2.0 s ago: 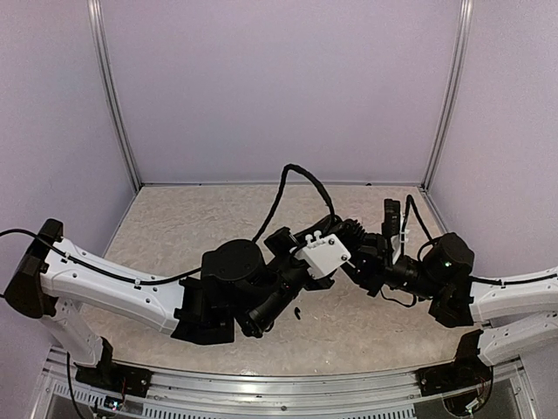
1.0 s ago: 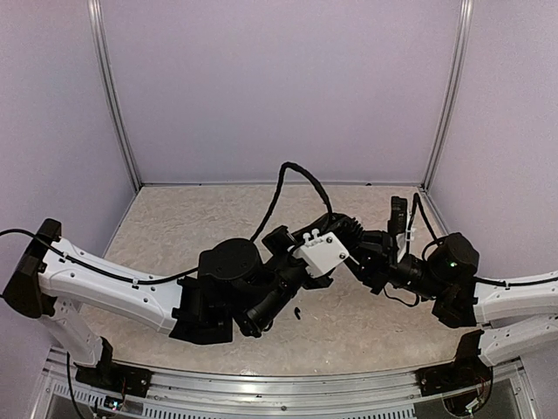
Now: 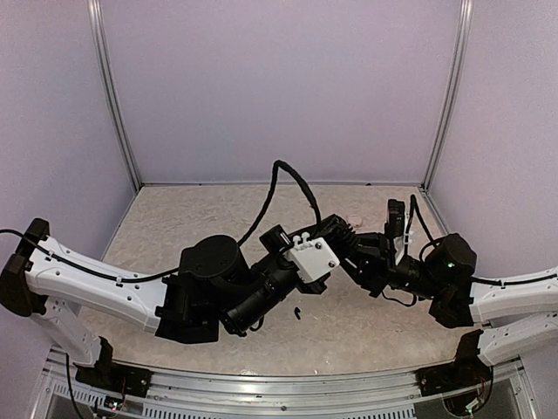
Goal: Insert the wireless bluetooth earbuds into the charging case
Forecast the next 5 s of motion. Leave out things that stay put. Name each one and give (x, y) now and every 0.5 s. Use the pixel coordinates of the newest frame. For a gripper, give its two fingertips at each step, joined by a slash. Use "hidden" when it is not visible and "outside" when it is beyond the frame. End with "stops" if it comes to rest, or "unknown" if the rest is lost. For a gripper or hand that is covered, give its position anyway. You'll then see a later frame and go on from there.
black charging case: hidden hidden hidden hidden hidden hidden hidden hidden (338, 252) (346, 245) (350, 243)
black earbud: hidden hidden hidden hidden hidden hidden hidden hidden (269, 241) (262, 281) (261, 305)
robot's left gripper: (335, 220)/(340, 227) (331, 215)/(336, 222) (333, 218)/(338, 224) (337, 224)/(342, 231) (338, 224)/(343, 231) (339, 224)/(344, 231) (339, 222)/(344, 229) (313, 208)/(318, 214) (258, 235)/(263, 238) (252, 282)/(257, 282) (251, 303)/(261, 300)
robot's right gripper: (329, 248)/(330, 241) (331, 249)/(331, 241) (330, 250)/(330, 242) (330, 250)/(330, 242) (330, 251)/(331, 242) (330, 251)/(330, 242) (331, 250)/(331, 241) (330, 250)/(332, 242) (336, 265)/(339, 258) (345, 257)/(348, 251) (347, 255)/(350, 249)

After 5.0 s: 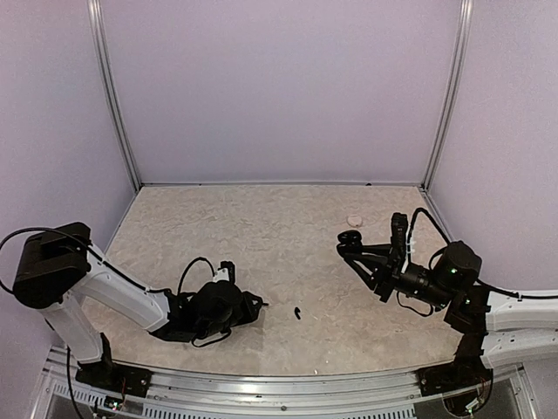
black charging case: (350, 243) (352, 242) (352, 242) (351, 241) (350, 240) (350, 239) (350, 239) (349, 242) (349, 246) (341, 252) (334, 263)
robot's left gripper: (251, 303)/(260, 300) (238, 268)/(257, 267) (247, 287)/(253, 299) (250, 300)/(253, 312) (254, 297)/(256, 308) (257, 300)/(258, 311) (261, 301)/(261, 308) (265, 301)/(266, 306) (275, 270)/(276, 277) (265, 268)/(265, 276) (268, 267)/(269, 276)
robot's right gripper: (347, 255)/(350, 249) (351, 253)/(354, 247) (350, 254)/(353, 248) (349, 254)/(352, 247) (348, 254)/(351, 247) (348, 251)/(351, 245) (348, 252)/(351, 245) (348, 254)/(350, 247) (351, 269)/(352, 258) (341, 269)/(342, 256) (336, 277)/(336, 264)

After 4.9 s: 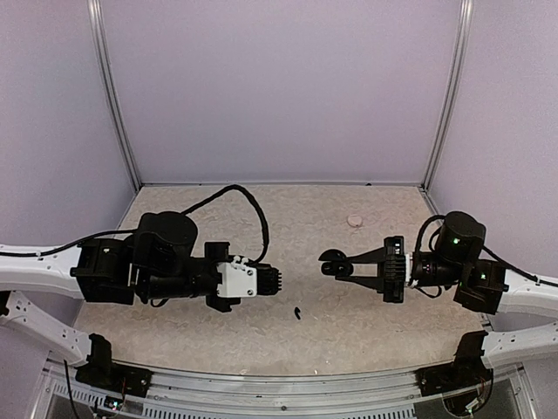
black charging case: (336, 264) (320, 258) (315, 256) (311, 260) (310, 262) (310, 262) (308, 265) (307, 269) stops
robot's left gripper: (268, 268)/(268, 277) (279, 253)/(280, 261) (294, 264)/(294, 272) (296, 265)/(296, 272) (298, 264)/(298, 272) (299, 265)/(299, 273) (301, 267)/(301, 275) (302, 273)/(301, 280) (300, 274)/(299, 282) (304, 278)/(303, 285) (303, 265)/(300, 287)
robot's right gripper: (337, 277)/(337, 264) (322, 271)/(324, 259) (317, 269)/(319, 258) (313, 272)/(315, 261) (312, 275)/(313, 264) (312, 275)/(314, 264) (311, 276)/(313, 265) (311, 281)/(313, 271) (311, 282)/(313, 272) (307, 284)/(308, 273) (305, 279)/(307, 268)

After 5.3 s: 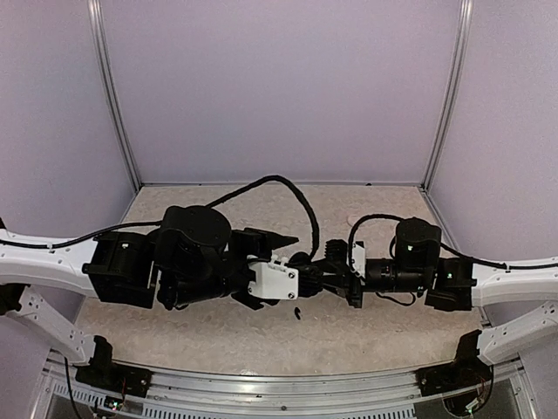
black charging case: (303, 266) (310, 267) (316, 273) (314, 276) (314, 276) (314, 270) stops
robot's left gripper: (296, 242)/(296, 276) (252, 192)/(274, 253) (283, 220)/(295, 283) (296, 236)/(304, 295) (304, 233)/(313, 289) (303, 229)/(315, 282) (302, 223)/(315, 279) (303, 229)/(310, 289) (311, 231)/(318, 287) (314, 222)/(324, 276) (308, 229)/(315, 282)
robot's right gripper: (305, 280)/(307, 269) (316, 276)/(317, 265) (321, 289)/(319, 277) stops

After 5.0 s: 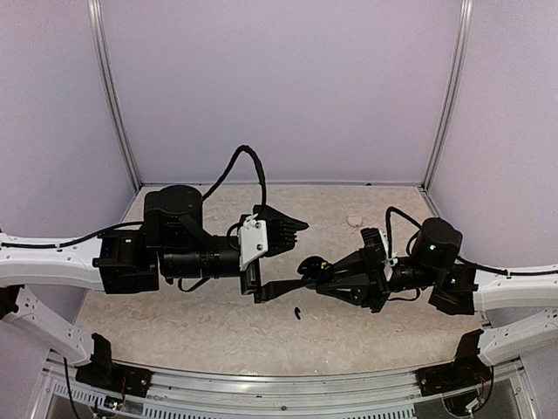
black charging case: (316, 271) (311, 284) (308, 293) (308, 294) (310, 289) (313, 280) (314, 276) (314, 274) (314, 271) (317, 262) (323, 253)
black earbud: (311, 280) (306, 291) hidden hidden hidden hidden hidden hidden hidden hidden hidden
robot's left gripper: (306, 227)/(313, 281) (301, 242)/(299, 278) (312, 267)/(306, 296) (313, 278)/(307, 303) (314, 274)/(310, 294) (312, 267)/(309, 286) (313, 270)/(310, 288) (320, 257)/(319, 283) (322, 252)/(324, 277) (319, 233)/(329, 263) (327, 229)/(342, 255)
robot's right gripper: (318, 289)/(316, 278) (317, 303)/(314, 293) (313, 309)/(309, 300) (313, 308)/(309, 299) (313, 302)/(309, 294) (318, 292)/(314, 284) (318, 290)/(315, 281) (318, 290)/(315, 281) (318, 287)/(315, 279) (321, 276)/(319, 267) (327, 270)/(326, 260)

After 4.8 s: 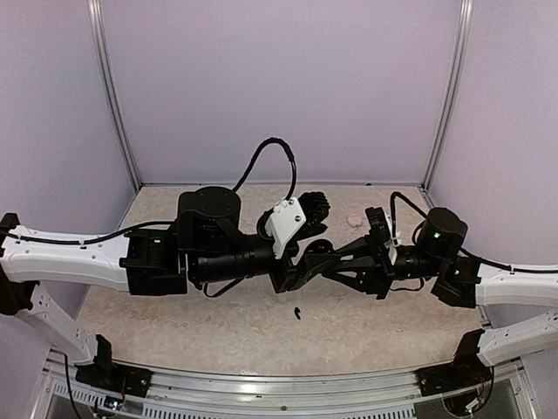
black charging case: (321, 255) (327, 251) (323, 260) (318, 271) (315, 281) hidden hidden hidden hidden hidden hidden
robot's left gripper: (324, 229)/(338, 257) (327, 227)/(347, 257) (323, 224)/(334, 278) (313, 252)/(309, 287) (317, 266)/(308, 299) (318, 271)/(311, 296) (315, 279)/(311, 291) (314, 279)/(311, 290) (314, 279)/(312, 288) (320, 265)/(320, 274) (325, 249)/(326, 270)
robot's right gripper: (323, 272)/(322, 263) (329, 269)/(328, 259) (330, 274)/(328, 264) (322, 286)/(319, 277) (317, 296)/(314, 287) (314, 300)/(310, 292) (314, 301)/(310, 292) (314, 301)/(310, 292) (313, 300)/(310, 292) (319, 286)/(318, 276) (320, 284)/(319, 275)

